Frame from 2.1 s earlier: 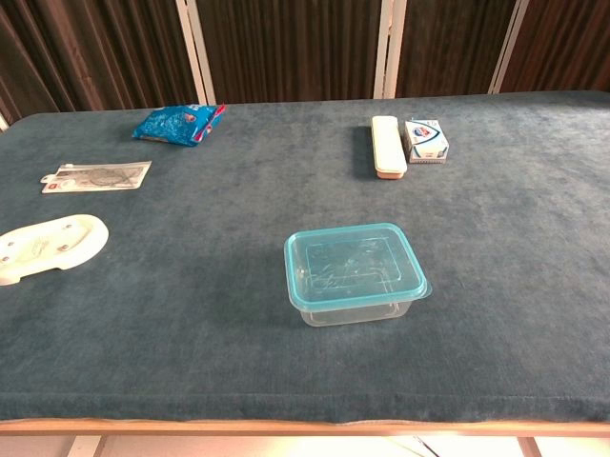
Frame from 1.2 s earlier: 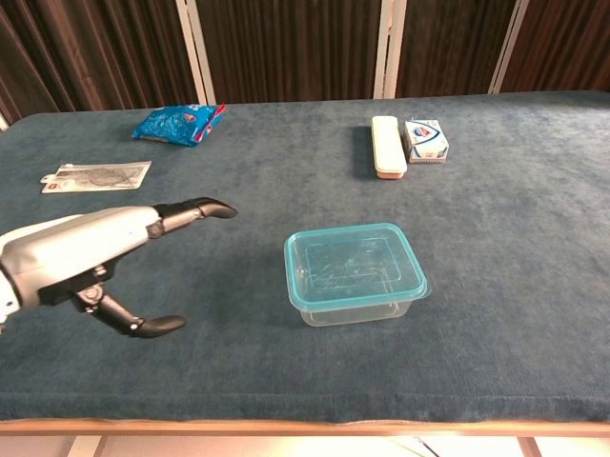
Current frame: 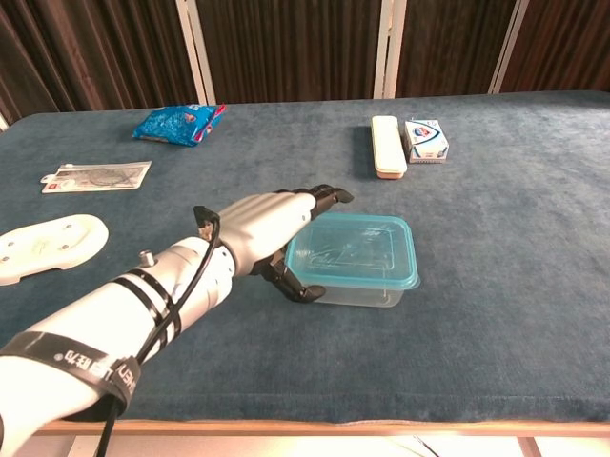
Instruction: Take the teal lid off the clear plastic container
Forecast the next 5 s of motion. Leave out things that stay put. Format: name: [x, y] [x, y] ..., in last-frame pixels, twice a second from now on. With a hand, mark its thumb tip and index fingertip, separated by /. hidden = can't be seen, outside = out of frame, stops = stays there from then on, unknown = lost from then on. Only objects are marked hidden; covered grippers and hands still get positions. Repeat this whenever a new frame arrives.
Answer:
teal plastic lid: [352, 249] [347, 248] [348, 248] [350, 247] [324, 244] [297, 243] [293, 245] [296, 248] stops
clear plastic container: [351, 263] [346, 261] [347, 261] [349, 260] [324, 257] [297, 256] [293, 258] [296, 262] stops
left robot hand: [326, 290]/[354, 198] [317, 289]/[350, 203] [330, 297]/[372, 214] [333, 294]/[376, 211] [307, 291]/[350, 208] [282, 292]/[321, 205] [279, 295]/[314, 206] [282, 299]/[316, 209] stops
right robot hand: outside outside outside outside [608, 248]/[604, 132] [514, 262]/[460, 184] [417, 276]/[386, 232] [358, 287]/[341, 254] [348, 291]/[331, 260] [336, 292]/[321, 263] [332, 289]/[318, 259]

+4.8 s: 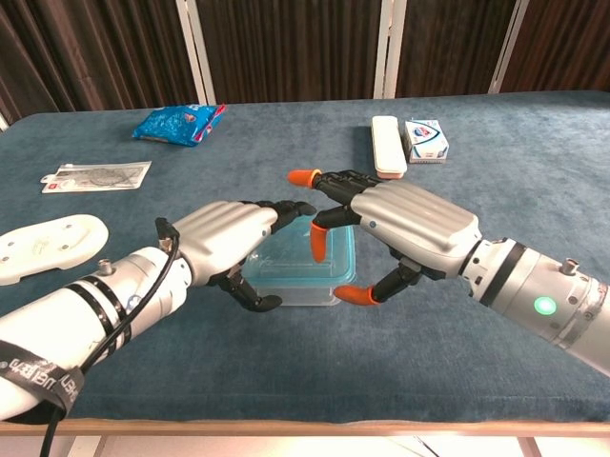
teal plastic lid: [295, 249] [297, 248] [299, 247] [300, 245] [301, 243] [298, 242] [301, 236] [312, 223] [325, 205] [379, 157] [449, 166]
clear plastic container: [295, 264] [297, 265] [298, 265] [300, 266] [300, 268] [298, 269] [299, 266] [307, 260] [313, 259] [308, 265] [305, 269]
left robot hand: [282, 301]/[316, 210] [283, 302]/[315, 210] [282, 303]/[317, 211] [283, 305]/[319, 213] [284, 307]/[319, 215] [282, 307]/[318, 215] [276, 300]/[313, 209] [254, 278]/[290, 189] [210, 244]/[240, 153] [143, 200]/[171, 103] [69, 157]/[91, 54]
right robot hand: [334, 291]/[318, 262] [330, 285]/[317, 254] [335, 284]/[323, 253] [336, 273]/[325, 244] [336, 265]/[327, 238] [331, 262]/[331, 243] [327, 258]/[339, 248] [328, 246]/[349, 239] [337, 224]/[358, 216] [391, 175]/[414, 165] [456, 186]/[478, 177]

